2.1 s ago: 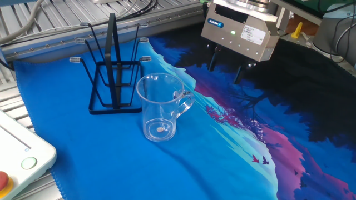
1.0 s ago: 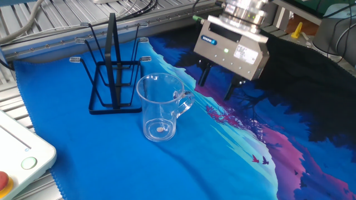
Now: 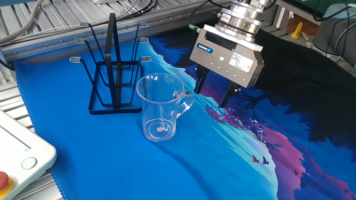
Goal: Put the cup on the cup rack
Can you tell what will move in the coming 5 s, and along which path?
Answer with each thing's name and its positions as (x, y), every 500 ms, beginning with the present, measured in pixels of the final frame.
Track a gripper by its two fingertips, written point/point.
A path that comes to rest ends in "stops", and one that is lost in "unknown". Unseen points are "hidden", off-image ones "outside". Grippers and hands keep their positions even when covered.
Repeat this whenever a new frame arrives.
robot gripper: (196, 93)/(221, 107) (193, 96)/(217, 111) (190, 97)/(214, 114) (191, 99)/(210, 114) (190, 102)/(204, 114) (189, 102)/(202, 115) (187, 101)/(200, 114) (185, 100)/(197, 113) (185, 99)/(196, 111) (186, 97)/(196, 110) (187, 96)/(196, 109)

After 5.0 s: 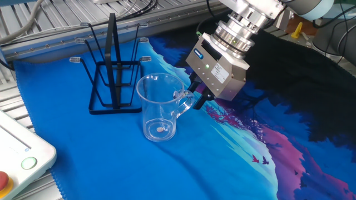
robot gripper: (187, 96)/(196, 109) (186, 97)/(195, 110) (187, 99)/(196, 113) (189, 101)/(198, 115) (189, 102)/(198, 116) (189, 103)/(198, 117) (189, 104)/(199, 118) (190, 105)/(198, 118) (192, 109)/(196, 115) stops

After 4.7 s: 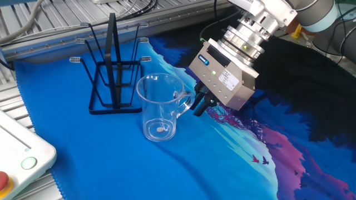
robot gripper: (192, 109)/(196, 115) (192, 109)/(196, 115) (180, 101)/(189, 108) (179, 100)/(189, 109) (179, 100)/(189, 109) (178, 99)/(190, 110) (178, 99)/(190, 110) stops

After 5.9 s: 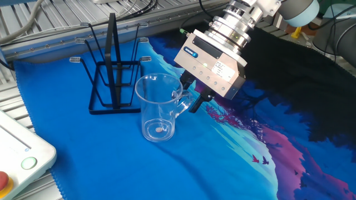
robot gripper: (176, 96)/(192, 112) (176, 96)/(192, 112) (175, 98)/(190, 116) (177, 105)/(187, 117) (182, 104)/(194, 117) (179, 103)/(201, 122) (178, 103)/(200, 121) (178, 103)/(194, 118) (177, 102)/(190, 116) (175, 101)/(187, 116) (176, 104)/(183, 113)

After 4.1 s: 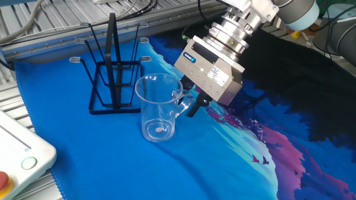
clear plastic cup with handle: (160, 107) (160, 107) (158, 105) (157, 106) (155, 107) (151, 107) (148, 107) (143, 108) (140, 109) stops
robot gripper: (176, 102)/(189, 116) (175, 101)/(187, 116) (176, 105)/(182, 113) (176, 107)/(181, 113) (176, 107)/(182, 113) (174, 104)/(180, 111) (172, 103)/(177, 109) (169, 101)/(174, 108) (166, 99)/(171, 106) stops

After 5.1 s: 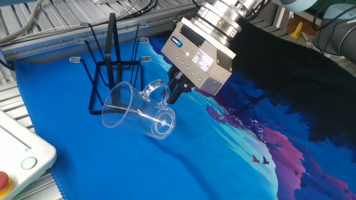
clear plastic cup with handle: (140, 109) (153, 117) (153, 116) (155, 114) (157, 110) (160, 107) (162, 104) (166, 100) (171, 96) (177, 91) (183, 87)
robot gripper: (165, 97)/(170, 103) (166, 96)/(171, 103) (166, 96)/(171, 102) (166, 93)/(171, 99) (166, 88)/(171, 94) (167, 84)/(173, 90) (169, 81)/(175, 87) (172, 77)/(178, 84) (176, 74)/(182, 81) (183, 69)/(189, 76) (190, 64)/(196, 71)

